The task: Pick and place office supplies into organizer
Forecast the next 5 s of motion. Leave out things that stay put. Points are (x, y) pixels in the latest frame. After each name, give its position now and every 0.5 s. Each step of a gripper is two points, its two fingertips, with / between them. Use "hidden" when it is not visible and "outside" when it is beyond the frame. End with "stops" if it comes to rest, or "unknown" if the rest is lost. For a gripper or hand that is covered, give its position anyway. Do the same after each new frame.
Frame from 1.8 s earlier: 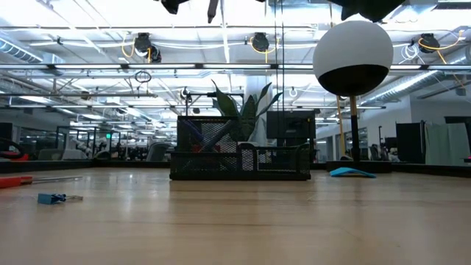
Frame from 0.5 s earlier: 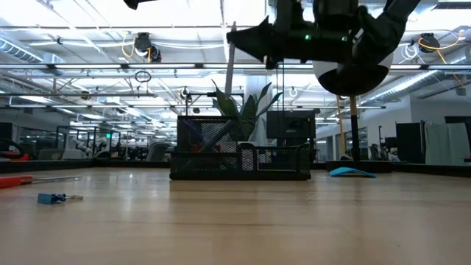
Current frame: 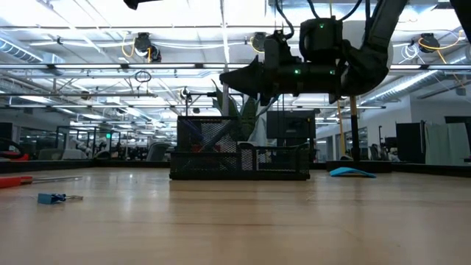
gray pen: (225, 102) (215, 141) stops
red-handled scissors: (21, 180) (21, 180) (21, 180) (21, 180) (21, 180) (21, 180) (21, 180) (19, 180) (15, 180) (3, 175) (28, 107)
robot's right gripper: (224, 78)/(225, 79) (224, 61)/(226, 72) (229, 34)/(228, 46) (239, 13)/(237, 23) (243, 14)/(242, 23) (242, 21)/(242, 30) stops

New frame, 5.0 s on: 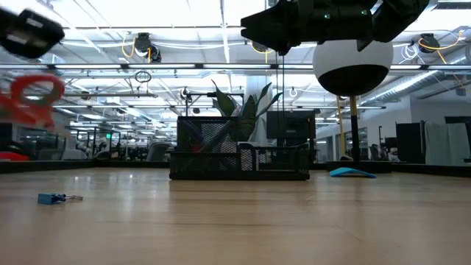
red-handled scissors: (28, 107) (87, 45) (122, 22) (142, 26) (161, 29) (177, 26) (201, 28) (221, 27) (213, 53) (206, 85) (199, 120)
robot's left gripper: outside outside outside outside outside outside outside outside (173, 10)/(172, 4) (173, 13)/(172, 6) (173, 9)/(171, 1)
robot's right gripper: (242, 21)/(242, 30) outside outside outside outside outside outside outside (206, 23)/(206, 24) (199, 61)/(199, 61) (198, 75)/(200, 77)

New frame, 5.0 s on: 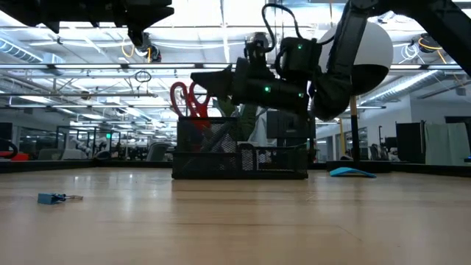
blue sticky note pad: (352, 172) (352, 172) (352, 172) (352, 172) (352, 172) (352, 172) (352, 172) (350, 173) (346, 172) (333, 168) (319, 157)
robot's right gripper: (198, 75)/(200, 77) (199, 42)/(200, 44) (243, 46)/(243, 46) (272, 71)/(271, 66) (320, 126)/(317, 120) (352, 153)/(347, 146) (356, 159)/(352, 152) (355, 165)/(351, 157) (354, 171)/(354, 171) (334, 156)/(334, 156) (318, 140)/(318, 140)

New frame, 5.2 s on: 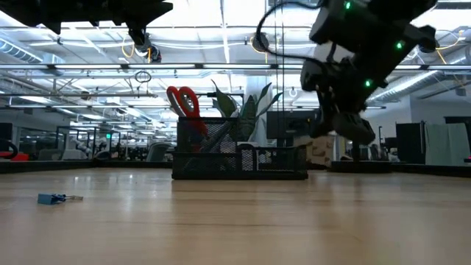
blue sticky note pad: (313, 150) (304, 121) (291, 114) (278, 122) (273, 139) (270, 159) (269, 168) stops
robot's left gripper: (171, 4)/outside (171, 4)/outside (171, 4)/outside (171, 4)/outside (171, 4)/outside (171, 4)/outside (171, 4)/outside (171, 4)/outside (171, 5)/outside outside (144, 20)/(135, 10)
robot's right gripper: (312, 128)/(312, 128) (306, 98)/(306, 98) (294, 89)/(294, 89) (282, 104)/(282, 104) (267, 131)/(267, 131) (273, 157)/(273, 157) (275, 164)/(274, 160) (272, 148)/(269, 134) (271, 97)/(269, 87) (272, 81)/(270, 72) (274, 46)/(277, 40)

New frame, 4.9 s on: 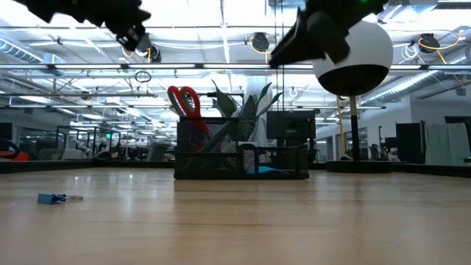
blue binder clip: (57, 198) (57, 198) (57, 198) (57, 198) (57, 198) (57, 198) (57, 198) (57, 198) (59, 197) (62, 197) (93, 201)
robot's left gripper: (148, 13)/(140, 2) (110, 4)/outside (109, 3)/outside (102, 35)/(102, 17) (68, 83)/(75, 71) (57, 137)/(65, 129) (67, 144)/(75, 139) (62, 151)/(69, 146) (40, 200)/(45, 200) (55, 193)/(60, 191) (85, 162)/(86, 158)
robot's right gripper: (272, 60)/(274, 52) (286, 8)/(291, 6) (289, 5)/(294, 4) (289, 5)/(294, 3) (290, 8)/(294, 5) (291, 10)/(295, 7) (289, 9)/(293, 7) stops

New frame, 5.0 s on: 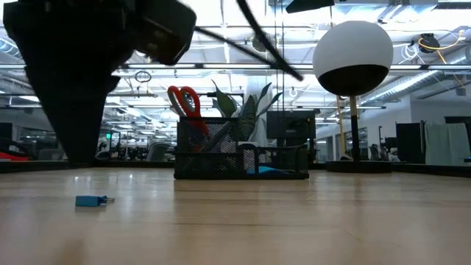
blue binder clip: (93, 201) (93, 201) (93, 201) (93, 201) (93, 201) (92, 201) (92, 200) (92, 199) (123, 184) (196, 138) (207, 142)
robot's left gripper: (85, 162)/(86, 158) (83, 161)/(48, 162) (136, 154)/(106, 159) (103, 159)/(70, 163) (105, 178)/(75, 183) (110, 181)/(80, 186) (105, 206)/(74, 209) (82, 211)/(71, 212) (136, 173)/(128, 175) (201, 129)/(196, 131) (215, 132)/(212, 134)

